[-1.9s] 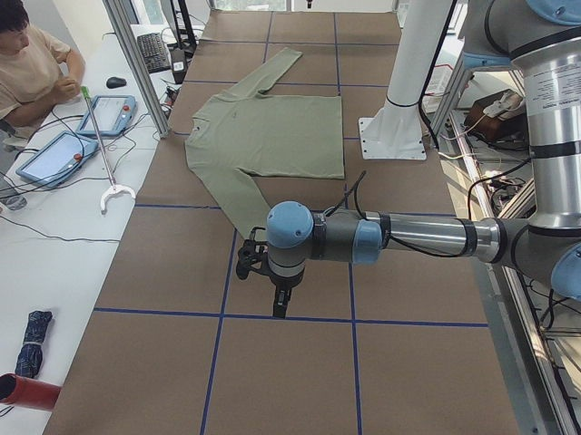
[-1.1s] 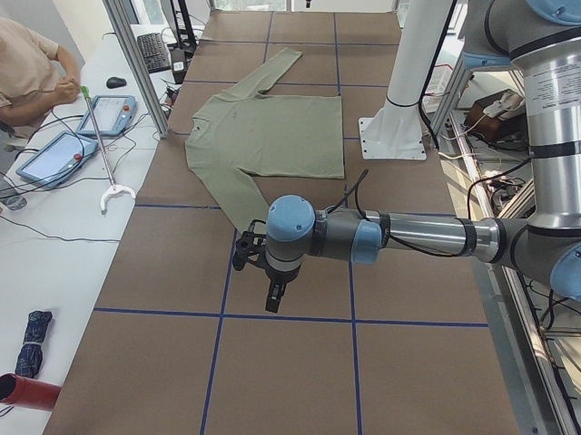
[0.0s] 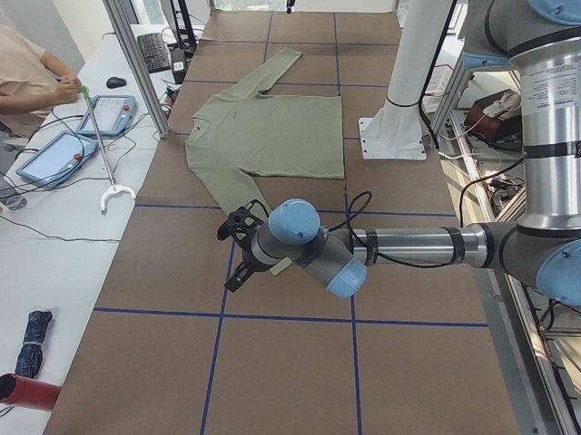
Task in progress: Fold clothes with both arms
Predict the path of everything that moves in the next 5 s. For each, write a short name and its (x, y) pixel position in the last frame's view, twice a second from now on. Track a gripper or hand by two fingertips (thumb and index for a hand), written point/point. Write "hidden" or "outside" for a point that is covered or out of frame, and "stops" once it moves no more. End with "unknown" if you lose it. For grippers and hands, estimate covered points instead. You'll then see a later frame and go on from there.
robot's right gripper: (288, 14)/(288, 8) (288, 37)/(288, 32) (286, 47)/(286, 43) (284, 50)/(284, 46) (284, 52)/(284, 48) (286, 53)/(286, 48) (286, 53)/(286, 50) (286, 52)/(286, 51) (284, 50)/(284, 50) (280, 39)/(280, 39) (265, 34)/(265, 33)

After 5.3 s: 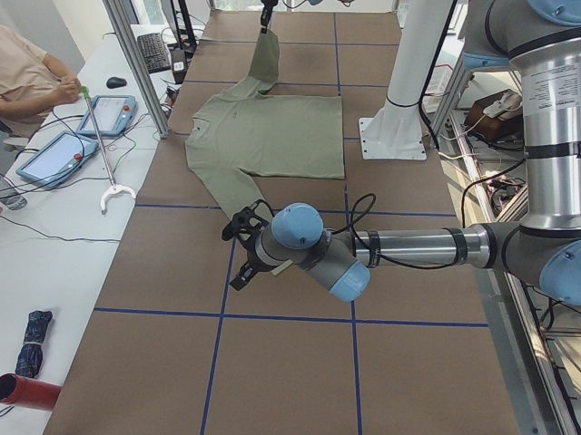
robot's left gripper: (237, 282)/(259, 257) (238, 286)/(259, 260) (239, 288)/(260, 262) (239, 289)/(260, 263) (236, 285)/(257, 259) (224, 256)/(247, 234) (244, 241)/(265, 220) (264, 248)/(281, 230) (281, 260)/(297, 244) (289, 261)/(303, 249) (296, 255)/(296, 255)
robot's right gripper: (254, 43)/(254, 43) (239, 85)/(239, 85) (242, 122)/(242, 122) (239, 129)/(240, 128) (233, 130)/(240, 123) (223, 111)/(235, 99) (224, 77)/(232, 66) (248, 43)/(250, 33) (268, 26)/(266, 16) stops

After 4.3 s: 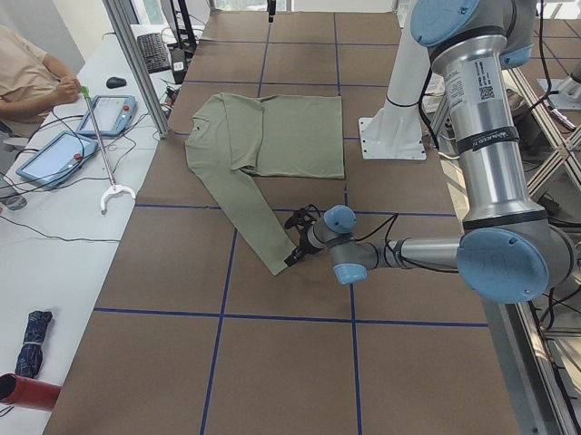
olive green long-sleeve shirt: (261, 151) (261, 151) (261, 151) (261, 147) (260, 143) (261, 140) (262, 138) stops
robot's left gripper: (287, 262)/(302, 247) (292, 259)/(299, 252) (293, 247)/(294, 247) (273, 204)/(274, 204) (246, 149)/(246, 149) (234, 101)/(235, 101) (254, 89)/(254, 88) (273, 91)/(274, 91) (276, 86)/(283, 81) (270, 92)/(283, 79) (256, 111)/(271, 99)
robot's right gripper: (271, 24)/(269, 14) (271, 24)/(269, 14) (271, 24)/(269, 14) (274, 22)/(273, 13) (275, 19)/(274, 10) (275, 17)/(274, 8) (274, 16)/(274, 8) (274, 17)/(274, 8) (273, 17)/(273, 8) (270, 26)/(268, 18) (267, 57)/(266, 48)

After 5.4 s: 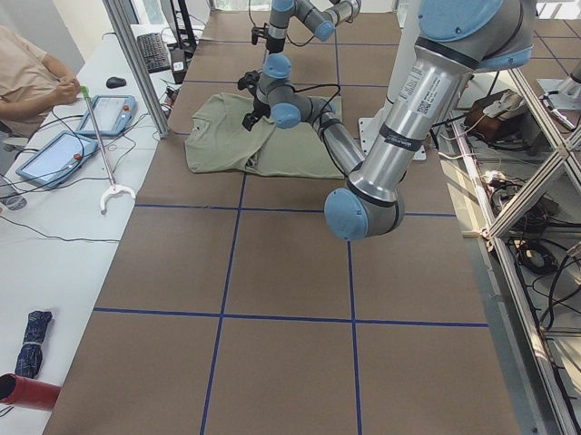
robot's left gripper: (249, 131)/(266, 119) (250, 135)/(268, 123) (251, 137)/(269, 124) (251, 138)/(269, 126) (251, 138)/(269, 126) (252, 138)/(269, 126) (252, 138)/(270, 126) (253, 137)/(270, 124) (253, 137)/(270, 124) (253, 138)/(270, 124) (266, 142)/(279, 126)
robot's right gripper: (269, 83)/(270, 71) (266, 112)/(267, 100) (269, 121)/(269, 111) (269, 124)/(269, 116) (268, 127)/(268, 120) (267, 122)/(267, 121) (271, 105)/(271, 105) (269, 93)/(269, 93) (265, 91)/(265, 91) (266, 97)/(264, 87) (287, 85)/(289, 75)

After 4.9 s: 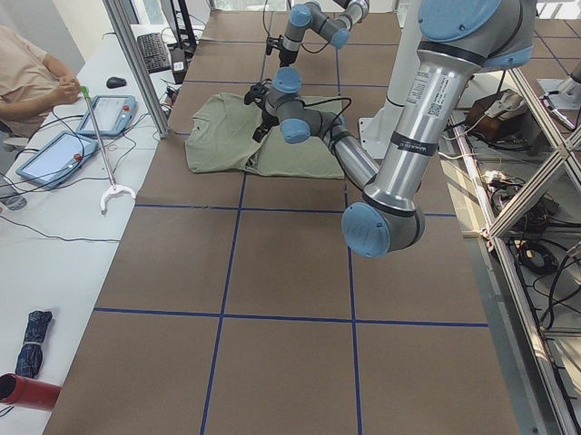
hand on the left: (77, 85)/(80, 90) (77, 85)/(80, 90) (55, 71)/(60, 75) (19, 48)/(26, 48) (6, 36)/(14, 34) (11, 33)/(20, 30) (16, 29)/(26, 26) stops
hand on the right: (66, 80)/(74, 86) (66, 79)/(73, 85) (49, 67)/(52, 73) (19, 46)/(17, 52) (9, 35)/(4, 40) (15, 31)/(9, 35) (20, 26)/(14, 30) stops
robot's left gripper: (259, 141)/(274, 126) (291, 146)/(299, 127) (329, 156)/(327, 140) (341, 171)/(338, 158) (342, 178)/(338, 166) (342, 178)/(339, 167) (343, 180)/(340, 169) (342, 178)/(341, 172) (342, 176)/(341, 176) (341, 169)/(341, 169) (340, 154)/(340, 154)
robot's right gripper: (281, 88)/(281, 76) (306, 86)/(310, 79) (327, 85)/(332, 80) (327, 84)/(333, 79) (327, 84)/(333, 79) (327, 84)/(332, 79) (327, 84)/(332, 79) (327, 84)/(333, 79) (327, 84)/(333, 79) (326, 84)/(332, 79) (328, 89)/(334, 86)

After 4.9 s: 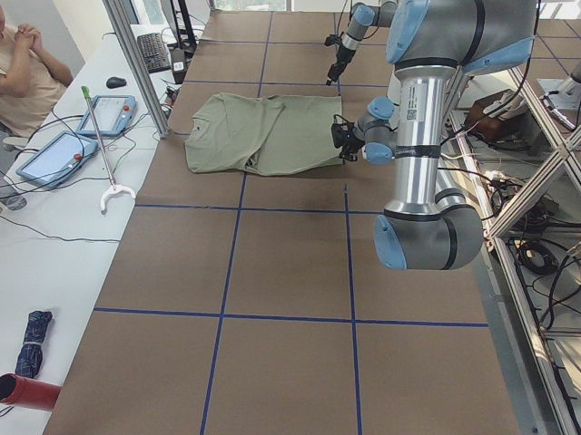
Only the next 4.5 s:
olive green long-sleeve shirt: (263, 133) (263, 133) (263, 133) (263, 132) (263, 132) (263, 132) (263, 132) (271, 130) (281, 127) (285, 126)
robot's left gripper: (340, 157)/(340, 156) (340, 151)/(340, 151) (340, 150)/(339, 150) (339, 150)/(339, 150) (339, 150)/(339, 150) (339, 150)/(339, 150) (339, 150)/(339, 149) (349, 134)/(349, 133) (365, 111)/(365, 110) (317, 116)/(317, 115)
robot's right gripper: (327, 87)/(333, 83) (331, 92)/(337, 90) (333, 95)/(339, 92) (334, 98)/(340, 95) (335, 100)/(339, 97) (336, 100)/(339, 98) (337, 98)/(337, 97) (354, 70)/(354, 70) (354, 54)/(354, 54) (322, 59)/(322, 59)

